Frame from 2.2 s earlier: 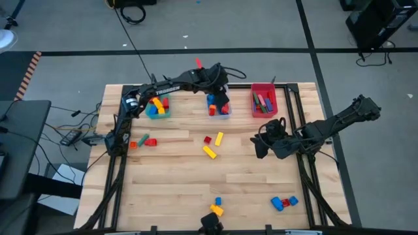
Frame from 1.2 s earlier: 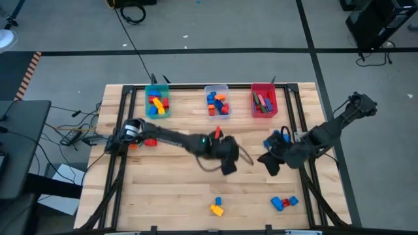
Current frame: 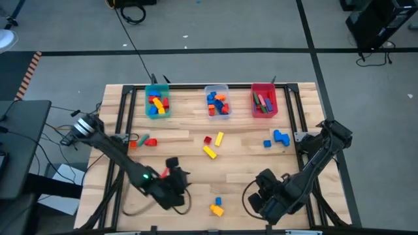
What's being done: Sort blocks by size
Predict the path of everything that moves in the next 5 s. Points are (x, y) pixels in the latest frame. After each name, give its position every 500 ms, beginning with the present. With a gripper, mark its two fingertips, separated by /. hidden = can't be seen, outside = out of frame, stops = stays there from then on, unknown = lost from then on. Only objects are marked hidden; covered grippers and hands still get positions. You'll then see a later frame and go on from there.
large blue block: hidden hidden hidden hidden hidden (239, 169) (217, 157) (207, 158) (205, 156) stops
robot's left gripper: (191, 174)/(192, 183) (178, 173)/(178, 183) (180, 175)/(180, 184) (184, 180)/(183, 189) (187, 173)/(187, 182) (193, 162)/(194, 171) (201, 157)/(202, 166) (205, 153)/(206, 162) (206, 155)/(206, 163) (206, 157)/(206, 166) (206, 153)/(206, 162)
robot's right gripper: (263, 193)/(266, 191) (268, 199)/(279, 193) (270, 203)/(281, 195) (270, 206)/(277, 200) (262, 196)/(266, 192) (235, 170)/(238, 166) (211, 155)/(212, 149) (202, 163)/(202, 156) (201, 162)/(201, 155) (201, 157)/(201, 150) (201, 158)/(201, 152)

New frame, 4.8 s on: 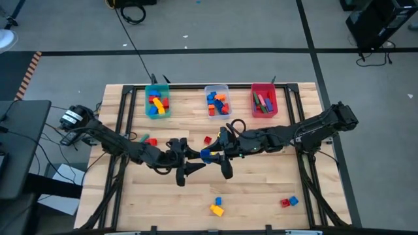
large blue block: (206, 156) (202, 155) (201, 153) (201, 153) (200, 139) (190, 119) hidden hidden hidden hidden hidden
robot's left gripper: (206, 155)/(206, 164) (207, 153)/(207, 162) (207, 153)/(207, 160) (207, 153)/(207, 159) (204, 141)/(206, 146) (194, 121)/(198, 123) (166, 101)/(171, 102) (159, 95)/(165, 97) (159, 91)/(166, 92) (174, 91)/(180, 95) (179, 93)/(184, 97)
robot's right gripper: (202, 158)/(202, 151) (198, 158)/(198, 151) (197, 156)/(198, 150) (198, 156)/(198, 149) (220, 153)/(222, 141) (239, 154)/(243, 144) (238, 144)/(245, 137) (231, 135)/(239, 130) (236, 134)/(244, 130) (258, 146)/(268, 144) (263, 147)/(273, 146)

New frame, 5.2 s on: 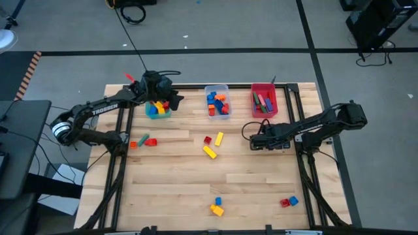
robot's left gripper: (179, 93)/(184, 97) (179, 93)/(184, 97) (179, 93)/(184, 98) (177, 94)/(181, 100) (166, 94)/(171, 102) (167, 99)/(172, 105) (168, 101)/(173, 109) (170, 107)/(174, 115) (177, 113)/(182, 122) (205, 129)/(205, 140) (214, 150)/(212, 159)
robot's right gripper: (261, 146)/(270, 146) (262, 145)/(268, 145) (251, 143)/(256, 143) (228, 108)/(234, 107) (212, 95)/(218, 93) (214, 103)/(221, 100) (217, 98)/(224, 94) (230, 110)/(237, 105) (250, 136)/(257, 133) (259, 151)/(265, 146) (263, 157)/(269, 152)

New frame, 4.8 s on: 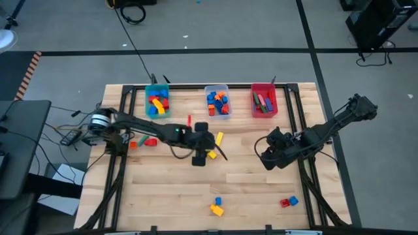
long yellow block: (210, 152) (210, 152) (208, 153) (221, 144) (233, 134) (239, 125) (242, 124) hidden hidden (253, 115) hidden
robot's left gripper: (211, 140)/(210, 150) (213, 149)/(211, 158) (209, 151)/(206, 159) (210, 152)/(209, 156) (236, 133)/(235, 138) (238, 121)/(238, 126) (241, 120)/(241, 125) (244, 121)/(244, 126) (244, 120)/(244, 127) (236, 106)/(237, 115) (233, 124)/(234, 132)
robot's right gripper: (262, 155)/(268, 149) (264, 159)/(269, 153) (262, 156)/(268, 152) (259, 155)/(266, 151) (256, 143)/(262, 141) (252, 129)/(259, 129) (241, 124)/(248, 122) (241, 124)/(246, 123) (242, 124)/(244, 124) (249, 119)/(251, 118) (262, 106)/(264, 106)

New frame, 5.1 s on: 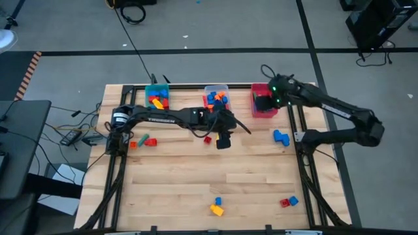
large blue block: (278, 136) (278, 136) (278, 136) (278, 136) (278, 136) (278, 136) (278, 136) (278, 136) (260, 125) (242, 117) (216, 110)
robot's left gripper: (232, 124)/(233, 132) (214, 121)/(216, 128) (195, 121)/(198, 128) (196, 119)/(198, 127) (198, 117)/(201, 125) (202, 113)/(205, 121) (203, 115)/(206, 123) (203, 115)/(206, 123) (206, 118)/(209, 124) (203, 120)/(207, 128) (201, 116)/(206, 124)
robot's right gripper: (263, 104)/(266, 104) (264, 100)/(267, 100) (258, 94)/(262, 93) (265, 95)/(273, 93) (273, 116)/(281, 116) (274, 134)/(284, 131) (271, 136)/(281, 133) (272, 137)/(277, 135) (259, 128)/(263, 125) (239, 120)/(242, 117) (210, 114)/(212, 111)

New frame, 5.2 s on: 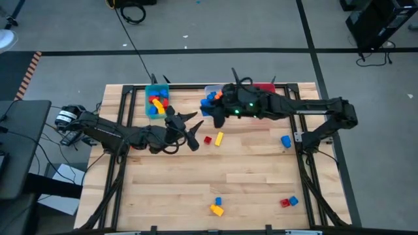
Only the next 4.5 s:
large blue block: (205, 108) (200, 102) (201, 93) (200, 88) (200, 87) (199, 89) (199, 91) (192, 90) (174, 89) (161, 93)
robot's left gripper: (198, 112)/(204, 120) (192, 105)/(199, 112) (192, 98)/(199, 104) (193, 93)/(200, 99) (192, 87)/(199, 93) (194, 86)/(200, 92) (198, 89)/(199, 90) (195, 90)/(195, 90) (168, 84)/(168, 84) (159, 100)/(160, 100)
robot's right gripper: (201, 107)/(204, 104) (195, 101)/(198, 98) (195, 92)/(198, 90) (196, 86)/(198, 85) (195, 85)/(198, 85) (195, 84)/(198, 83) (195, 88)/(198, 86) (203, 80)/(205, 79) (227, 95)/(232, 92) (230, 111)/(236, 108)

